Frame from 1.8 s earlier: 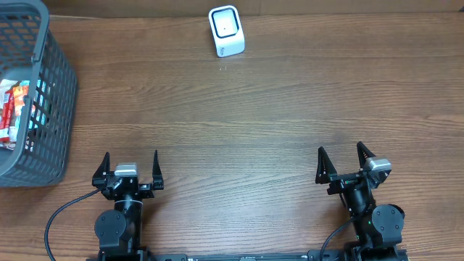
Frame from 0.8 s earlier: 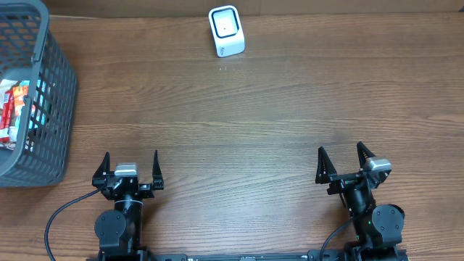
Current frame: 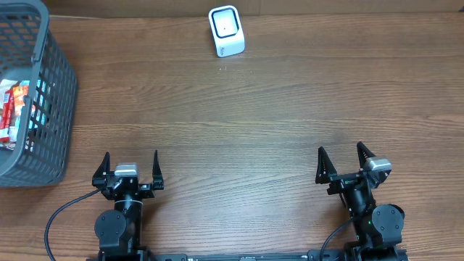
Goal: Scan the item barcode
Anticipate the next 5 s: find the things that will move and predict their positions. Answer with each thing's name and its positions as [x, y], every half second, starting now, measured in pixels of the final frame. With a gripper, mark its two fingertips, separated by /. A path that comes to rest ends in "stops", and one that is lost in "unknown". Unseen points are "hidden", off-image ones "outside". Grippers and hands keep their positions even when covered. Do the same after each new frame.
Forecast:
robot's left gripper: [111, 155]/[151, 153] [111, 155]/[151, 153] [111, 155]/[151, 153] [111, 155]/[151, 153] [111, 155]/[151, 153] [111, 155]/[151, 153] [111, 155]/[151, 153] [111, 155]/[151, 153] [111, 155]/[151, 153] [113, 148]/[155, 150] [36, 158]/[110, 155]

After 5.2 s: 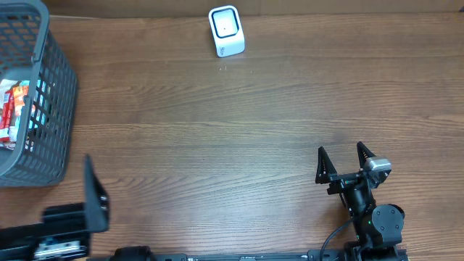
robot's left gripper: outside/[75, 151] outside/[2, 11] outside/[64, 12] outside outside outside/[25, 86] [14, 105]/[49, 96] [26, 116]/[59, 107] [36, 119]/[56, 113] [34, 117]/[52, 112] outside/[17, 84]

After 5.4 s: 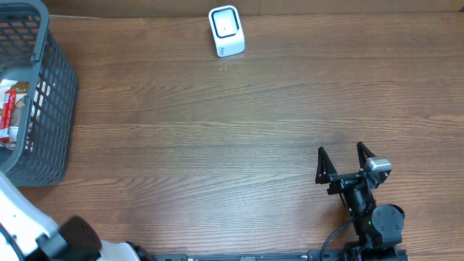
teal packet: hidden [13, 36] [150, 54] [239, 83] [289, 119] [292, 123] [294, 127] stops
small orange packet: hidden [6, 41] [141, 52] hidden hidden hidden hidden hidden [294, 128] stops
jar with green lid: hidden [38, 41] [158, 62] hidden hidden hidden [292, 137] [292, 137] hidden hidden hidden
robot's left gripper: outside [16, 48]/[44, 40] [135, 61]/[160, 58] [223, 96]/[245, 95] [274, 127]/[292, 128] [281, 133]/[299, 134] [274, 136]/[308, 138] [280, 124]/[316, 127] [277, 116]/[314, 120] [278, 121]/[303, 125] [283, 128]/[301, 132]

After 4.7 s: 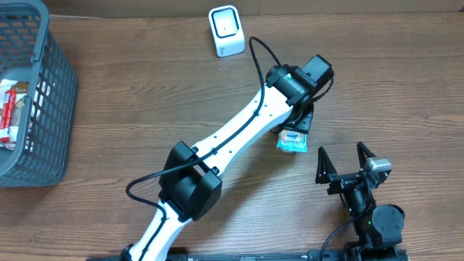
small orange packet: [293, 130] [291, 130] [290, 130] [289, 130] [279, 126] [233, 120] [220, 140] [213, 141] stops
robot's left gripper: [280, 123]/[302, 126] [282, 129]/[301, 133] [278, 128]/[302, 133] [283, 129]/[294, 131] [276, 123]/[279, 124] [229, 117]/[235, 118] [216, 139]/[223, 139] [200, 137]/[227, 138] [194, 122]/[217, 120] [202, 137]/[214, 136] [204, 148]/[216, 147]

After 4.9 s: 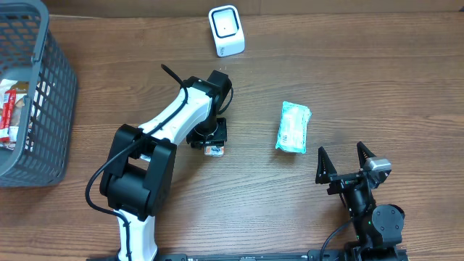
robot's left gripper: [203, 148]/[216, 147] [209, 146]/[221, 145] [205, 140]/[224, 140] [217, 135]/[217, 135] [211, 141]/[220, 141] [210, 141]/[221, 141] [211, 146]/[219, 146] [204, 142]/[217, 141] [206, 139]/[217, 137] [214, 142]/[215, 142] [198, 121]/[198, 121]

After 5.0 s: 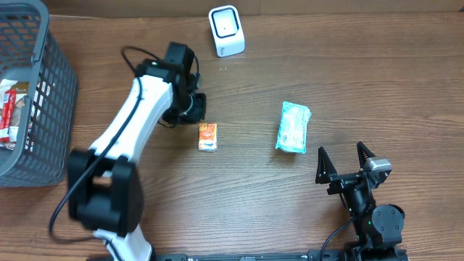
teal packet: [294, 128] [294, 128] [294, 128] [294, 128] [294, 128] [294, 128] [293, 125] [288, 114] [271, 120] [255, 135] [253, 141]
robot's left gripper: [198, 121]/[198, 121] [191, 123]/[205, 123] [206, 131]/[217, 131] [258, 118]/[277, 120] [273, 126]/[295, 128] [281, 133]/[293, 133] [289, 132]/[289, 132] [290, 117]/[290, 117] [250, 119]/[250, 119] [247, 142]/[247, 142] [243, 145]/[247, 145]

